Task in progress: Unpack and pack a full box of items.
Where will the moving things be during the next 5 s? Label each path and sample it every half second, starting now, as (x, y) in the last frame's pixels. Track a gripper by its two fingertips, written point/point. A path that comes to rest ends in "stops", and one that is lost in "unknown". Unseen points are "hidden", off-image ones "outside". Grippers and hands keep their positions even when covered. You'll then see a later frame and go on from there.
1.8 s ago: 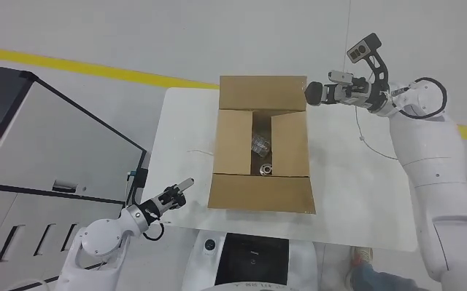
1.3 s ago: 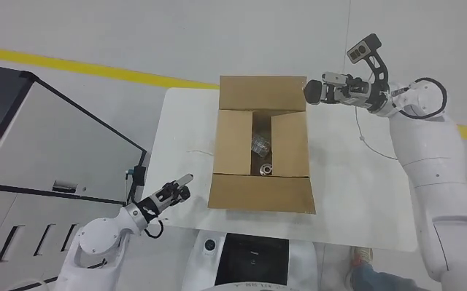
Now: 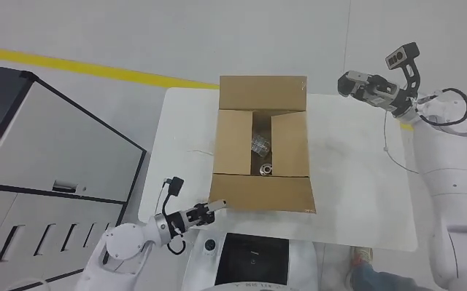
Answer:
robot's left gripper: (212, 211)/(224, 200) (227, 189)/(232, 176) (226, 161)/(229, 145) (226, 159)/(228, 143) (225, 155)/(230, 137) (219, 158)/(225, 140) (220, 159)/(225, 139) (212, 149)/(216, 129) (211, 147)/(215, 127) (207, 153)/(210, 132) (206, 155)/(209, 134)
robot's right gripper: (347, 72)/(338, 80) (343, 84)/(337, 92) (337, 72)/(330, 88) (341, 71)/(327, 100) (323, 66)/(315, 94) (314, 61)/(305, 91) (307, 84)/(297, 109) (296, 99)/(289, 123) (310, 82)/(297, 106) (302, 71)/(300, 95) (297, 78)/(295, 103)

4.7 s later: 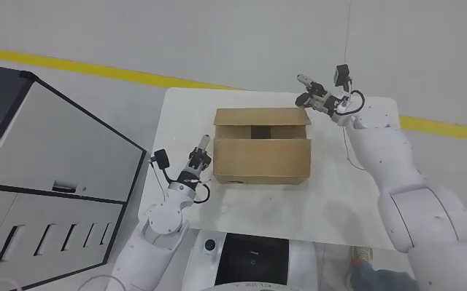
brown cardboard box: (262, 145) (262, 148) (261, 148) (269, 154) stops
clear packing tape strip: (198, 152) (198, 152) (197, 152) (199, 152) (200, 153) (200, 153) (200, 153) (200, 153) (201, 151) (203, 147) (205, 143)
robot's left gripper: (204, 155)/(207, 134) (207, 155)/(210, 134) (203, 158)/(207, 136) (213, 167)/(218, 145) (192, 160)/(193, 137) (194, 164)/(189, 139) (192, 162)/(180, 137) (192, 162)/(180, 137) (198, 166)/(182, 139) (215, 164)/(199, 137) (210, 145)/(185, 124)
robot's right gripper: (299, 74)/(297, 99) (298, 80)/(296, 104) (299, 81)/(297, 105) (302, 87)/(299, 111) (310, 74)/(292, 101) (288, 107)/(276, 130) (274, 118)/(272, 141) (269, 125)/(272, 149) (261, 134)/(270, 153) stops

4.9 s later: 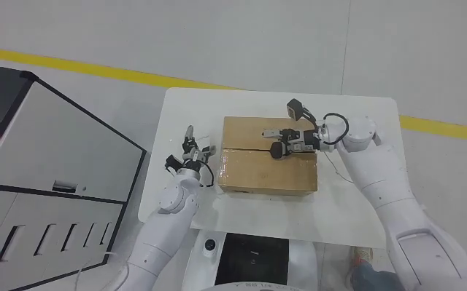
clear packing tape strip: (204, 143) (206, 142) (209, 140) (216, 138) (222, 139) (222, 141) (223, 142) (223, 142) (228, 143) (238, 145) (245, 148)
robot's left gripper: (212, 147)/(188, 125) (206, 146)/(175, 126) (213, 143)/(175, 122) (228, 144)/(193, 120) (222, 141)/(190, 117) (207, 139)/(179, 116) (214, 142)/(191, 117) (214, 142)/(190, 117) (227, 144)/(210, 119) (243, 145)/(229, 119) (254, 144)/(239, 118)
robot's right gripper: (263, 132)/(271, 153) (263, 132)/(271, 153) (265, 131)/(272, 152) (267, 129)/(272, 151) (265, 128)/(270, 149) (267, 126)/(272, 147) (266, 127)/(271, 148) (266, 127)/(271, 148) (272, 127)/(275, 148) (274, 130)/(277, 150) (276, 130)/(278, 151)

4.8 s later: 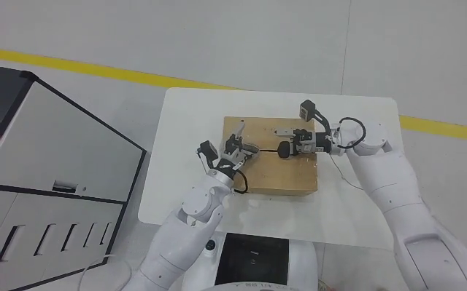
clear packing tape strip: (244, 147) (249, 149) (255, 152) (257, 155) (259, 156) (260, 157) (261, 158) stops
robot's left gripper: (254, 146)/(240, 119) (252, 141)/(235, 115) (273, 149)/(259, 121) (279, 152)/(268, 124) (287, 160)/(279, 131) (292, 162)/(284, 133) (294, 163)/(287, 133) (298, 166)/(292, 137) (299, 165)/(293, 136) (282, 146)/(274, 119) (252, 130)/(238, 103)
robot's right gripper: (276, 130)/(278, 151) (276, 132)/(278, 152) (279, 131)/(280, 152) (282, 130)/(281, 152) (287, 129)/(286, 152) (291, 133)/(290, 156) (298, 138)/(296, 162) (296, 139)/(293, 162) (301, 142)/(298, 165) (309, 144)/(304, 167) (310, 146)/(305, 169)

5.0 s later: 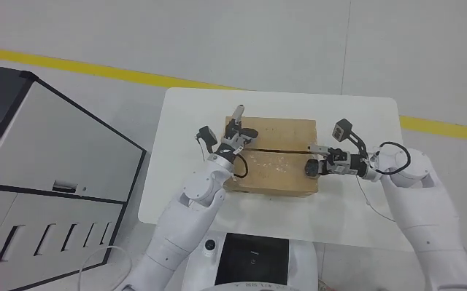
clear packing tape strip: (264, 159) (264, 160) (265, 160) (265, 157) (262, 147) (260, 138) (261, 134) (262, 138) (265, 138) (267, 141) (270, 142)
robot's left gripper: (253, 130)/(240, 104) (242, 120)/(227, 93) (240, 117)/(224, 90) (237, 116)/(219, 90) (228, 121)/(208, 96) (229, 133)/(209, 109) (232, 134)/(212, 110) (216, 126)/(192, 103) (215, 129)/(191, 105) (224, 147)/(201, 120) (237, 149)/(220, 120)
robot's right gripper: (310, 146)/(305, 169) (309, 151)/(306, 170) (306, 158)/(305, 165) (305, 158)/(305, 158) (297, 142)/(297, 143) (286, 122)/(286, 122) (289, 114)/(289, 114) (294, 122)/(294, 122) (303, 122)/(303, 122) (305, 126)/(305, 126) (312, 129)/(311, 129)

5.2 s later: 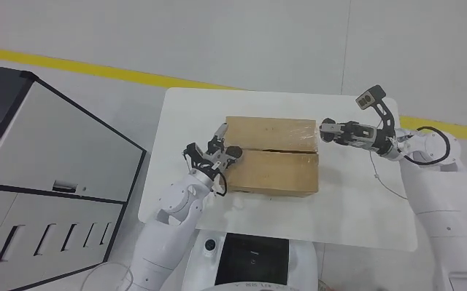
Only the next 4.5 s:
brown cardboard box: (270, 156) (270, 156) (270, 156) (270, 156) (272, 156) (276, 156) (277, 156) stops
clear packing tape strip: (272, 141) (272, 144) (272, 145) (272, 146) (273, 146) (276, 147) (277, 148) (279, 149) stops
robot's left gripper: (240, 150)/(224, 122) (241, 150)/(224, 121) (246, 149)/(231, 120) (252, 147)/(236, 117) (265, 152)/(252, 123) (270, 150)/(257, 120) (270, 146)/(255, 117) (276, 152)/(264, 123) (271, 137)/(253, 108) (265, 136)/(245, 107)
robot's right gripper: (319, 126)/(319, 127) (314, 135)/(314, 135) (317, 137)/(317, 137) (318, 136)/(318, 136) (319, 136)/(319, 136) (319, 139)/(319, 139) (320, 140)/(320, 140) (325, 142)/(325, 142) (330, 148)/(330, 148) (327, 147)/(327, 147)

